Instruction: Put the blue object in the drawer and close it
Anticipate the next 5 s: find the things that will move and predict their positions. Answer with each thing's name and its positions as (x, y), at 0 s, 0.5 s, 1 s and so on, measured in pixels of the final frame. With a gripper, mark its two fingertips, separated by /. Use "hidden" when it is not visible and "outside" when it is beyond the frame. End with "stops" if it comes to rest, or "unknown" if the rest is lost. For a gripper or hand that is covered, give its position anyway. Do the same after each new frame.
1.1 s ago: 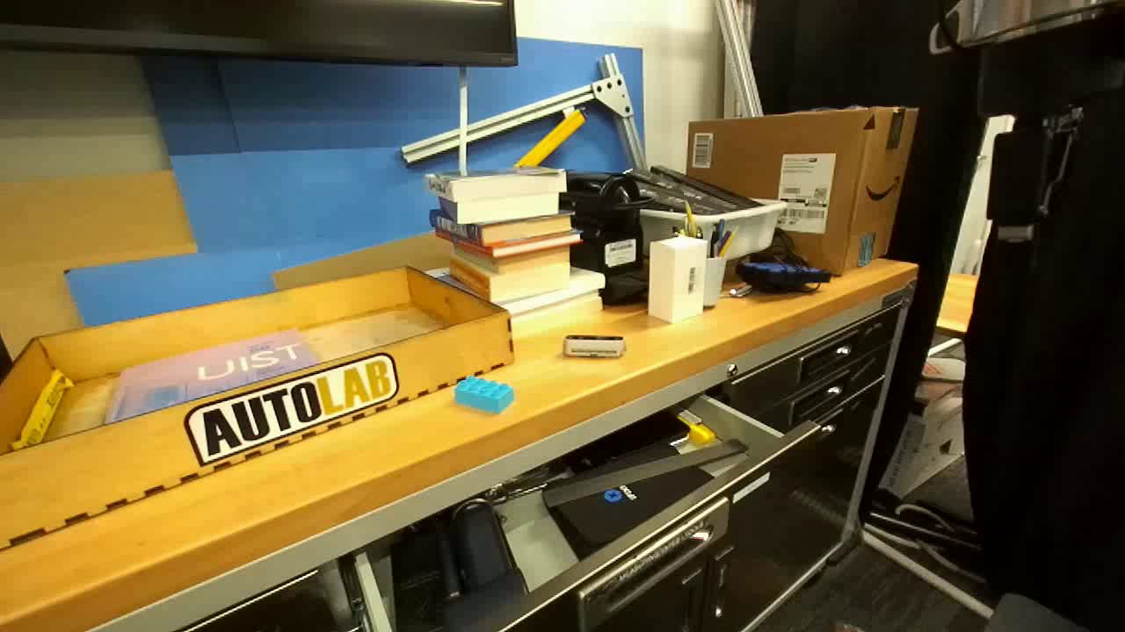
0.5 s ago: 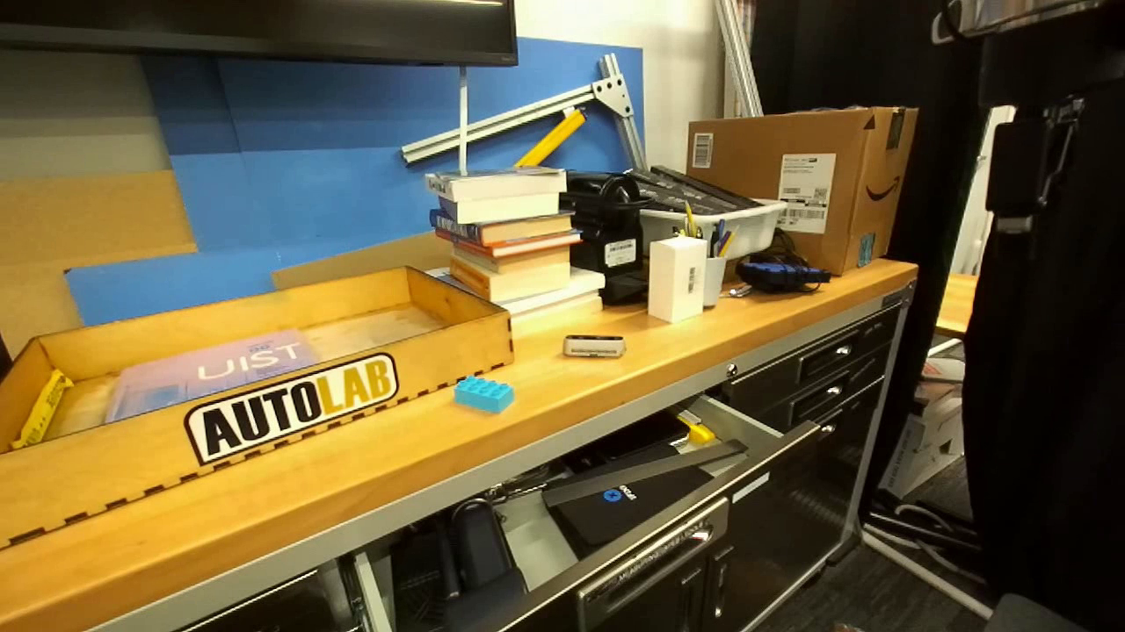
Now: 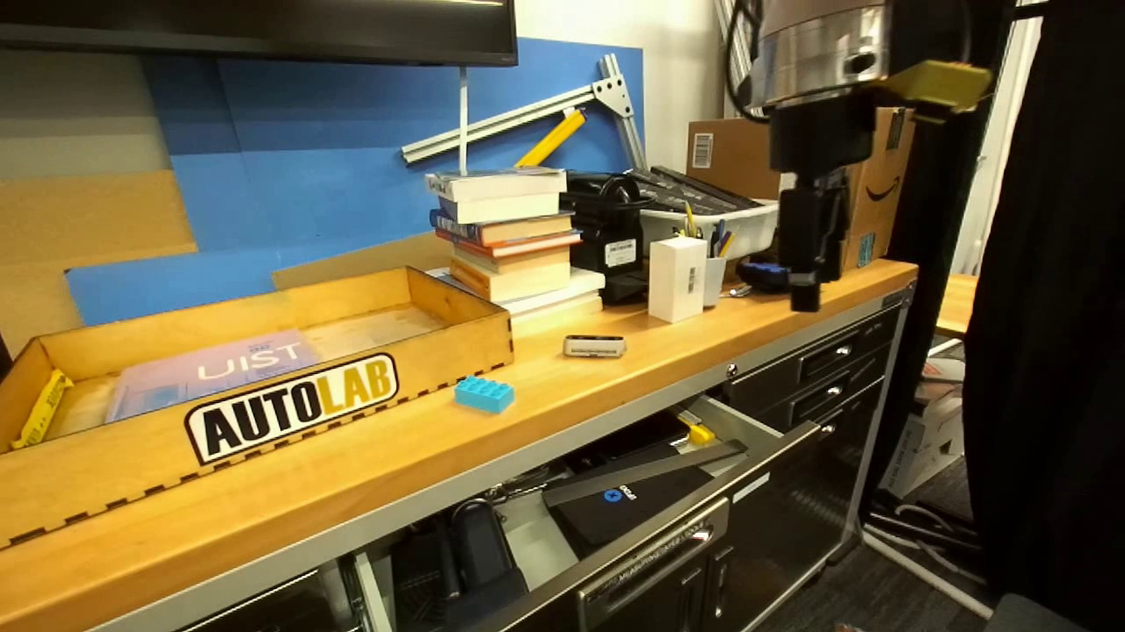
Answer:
blue toy block: (483, 395) (483, 395) (483, 395) (484, 395) (499, 390) (535, 379) (640, 411) (653, 454) (654, 483) (651, 481) (634, 469)
gripper: (831, 280)/(812, 309) (664, 320)/(630, 354) (576, 352)/(527, 386) (536, 372)/(488, 409) (516, 384)/(483, 409) (559, 373)/(542, 387) (671, 406)/(663, 421) (672, 446)/(661, 461) (730, 444)/(704, 481) (803, 488)/(770, 527) (760, 512)/(709, 553)

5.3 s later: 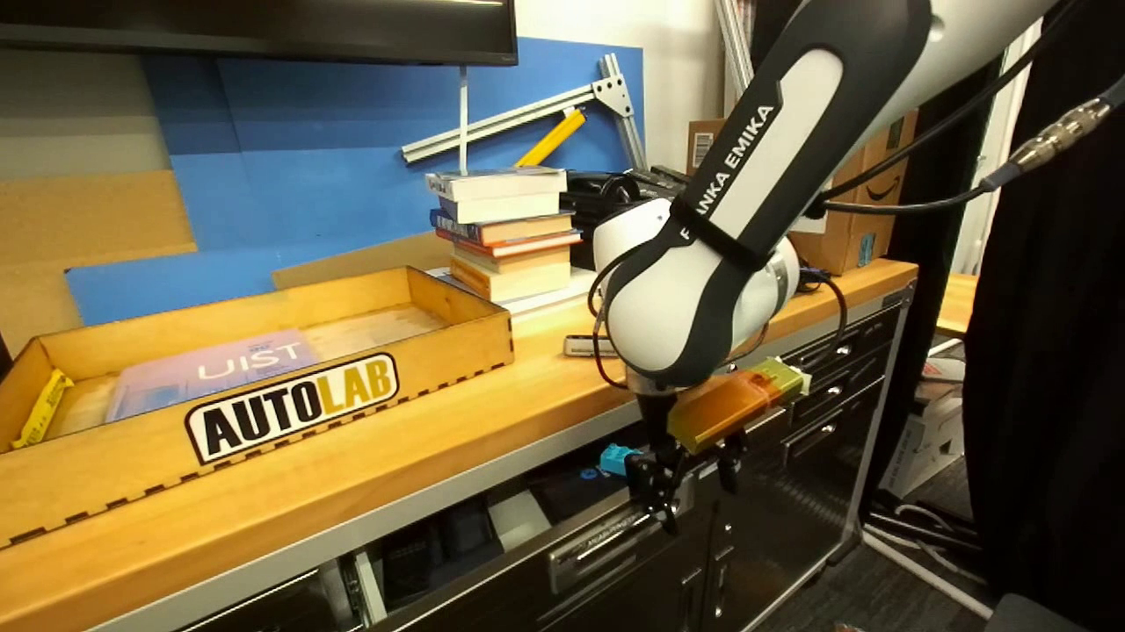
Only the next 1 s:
black drawer with metal handle: (562, 520) (535, 516) (522, 511)
gripper: (728, 495)/(673, 534) (692, 449)/(638, 487) (681, 434)/(627, 471)

